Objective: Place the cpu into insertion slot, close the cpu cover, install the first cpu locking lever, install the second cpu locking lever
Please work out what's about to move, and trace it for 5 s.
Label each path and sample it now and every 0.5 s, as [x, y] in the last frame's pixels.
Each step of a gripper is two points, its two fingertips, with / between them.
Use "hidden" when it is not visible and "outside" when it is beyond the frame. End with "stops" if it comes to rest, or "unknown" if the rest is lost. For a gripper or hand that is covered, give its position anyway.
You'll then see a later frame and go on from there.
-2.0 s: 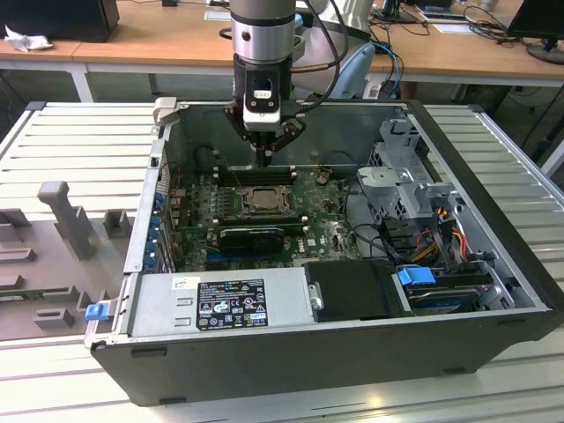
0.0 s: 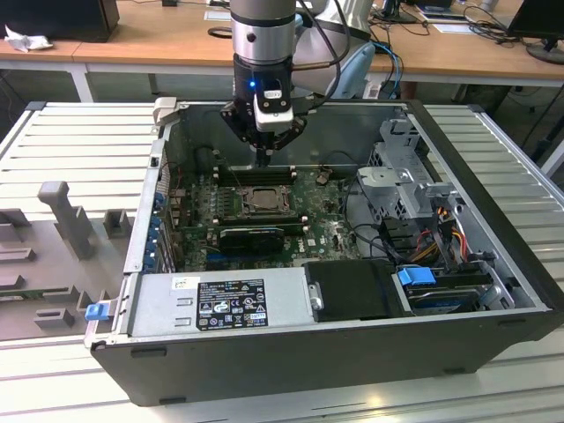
gripper: [263, 166]/[263, 166] [263, 166]/[263, 165] [263, 165]/[263, 165] [262, 165]/[262, 165] [261, 167]/[260, 167] [247, 170]/[246, 170] [234, 171]/[233, 171] [224, 174]/[224, 174] [220, 174]/[219, 174] [219, 170]/[219, 170] [232, 168]/[231, 168]

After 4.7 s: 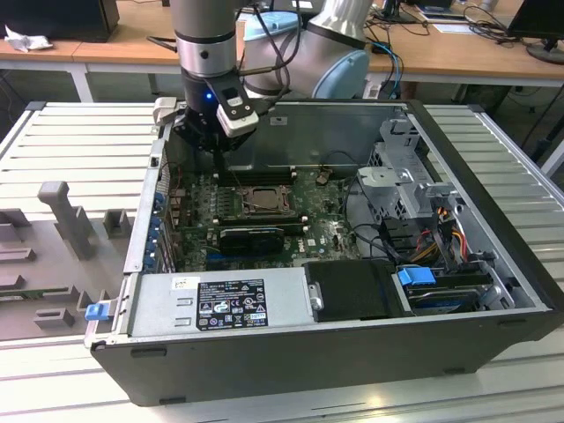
first metal cpu locking lever: [234, 174] [250, 177] [260, 180] [260, 180] [260, 180] [260, 180] [260, 180] [260, 181] stops
gripper: [220, 168]/[220, 168] [238, 168]/[238, 168] [252, 168]/[251, 168] [253, 167]/[252, 167] [255, 171]/[255, 171] [262, 174]/[262, 174] [265, 174]/[264, 174] [267, 175]/[266, 175] [268, 176]/[267, 176] [270, 178]/[270, 178] [271, 181]/[271, 181]

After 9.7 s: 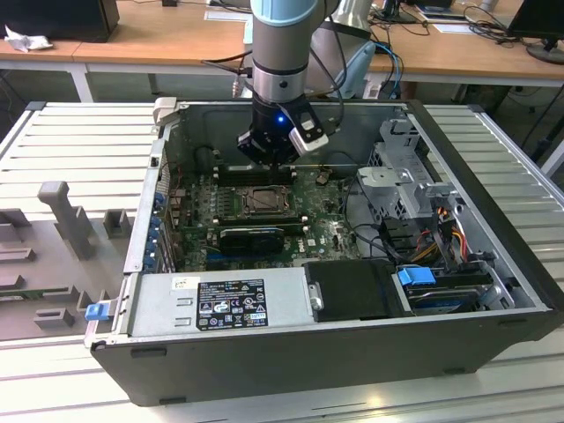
gripper: [273, 178]/[273, 178] [273, 180]/[273, 180] [273, 182]/[273, 182] [274, 181]/[273, 181] [274, 181]/[273, 181] [274, 181]/[273, 181] [274, 182]/[274, 182] [274, 185]/[274, 185] stops

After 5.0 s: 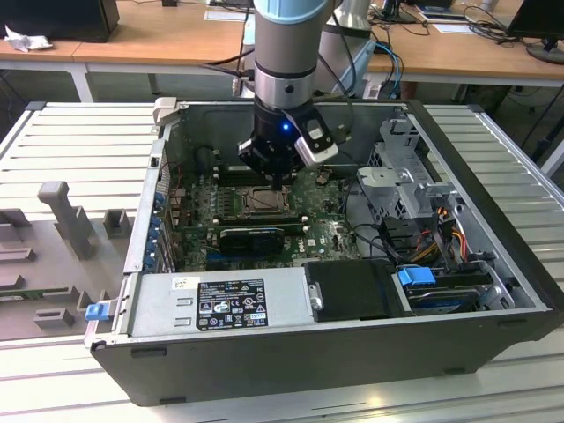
gripper: [276, 188]/[276, 188] [277, 197]/[277, 197] [275, 200]/[275, 200] [271, 205]/[270, 205] [262, 206]/[262, 206] [259, 208]/[259, 208] [257, 211]/[257, 211] [251, 214]/[251, 214] [248, 213]/[248, 213] [245, 214]/[245, 214] [243, 215]/[242, 215]

